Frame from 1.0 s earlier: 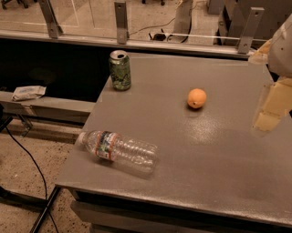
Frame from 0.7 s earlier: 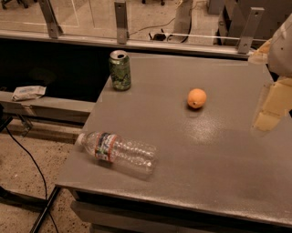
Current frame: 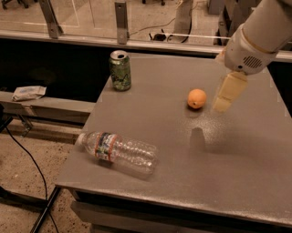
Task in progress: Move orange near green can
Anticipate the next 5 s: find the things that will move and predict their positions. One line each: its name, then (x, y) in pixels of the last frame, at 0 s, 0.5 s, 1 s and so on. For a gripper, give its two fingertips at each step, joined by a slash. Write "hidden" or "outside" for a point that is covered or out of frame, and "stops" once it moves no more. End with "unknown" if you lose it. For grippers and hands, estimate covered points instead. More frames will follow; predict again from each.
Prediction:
orange: (197, 98) (197, 98) (197, 98) (197, 98) (196, 96) (194, 89) (178, 77) (160, 73) (150, 81) (145, 82) (141, 84)
robot gripper: (218, 112)/(219, 68) (198, 114)/(203, 74) (191, 118)/(197, 81) (188, 118)/(195, 86) (189, 111)/(194, 89) (188, 101)/(192, 85) (172, 89)/(176, 74) (154, 86)/(159, 70) (144, 92)/(148, 78) (138, 93)/(143, 79) (135, 98)/(143, 76)

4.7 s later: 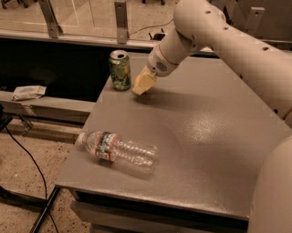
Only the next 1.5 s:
robot gripper: (136, 93)/(141, 79) (134, 100)/(144, 74) (142, 91)/(153, 60) (154, 75)/(166, 42)

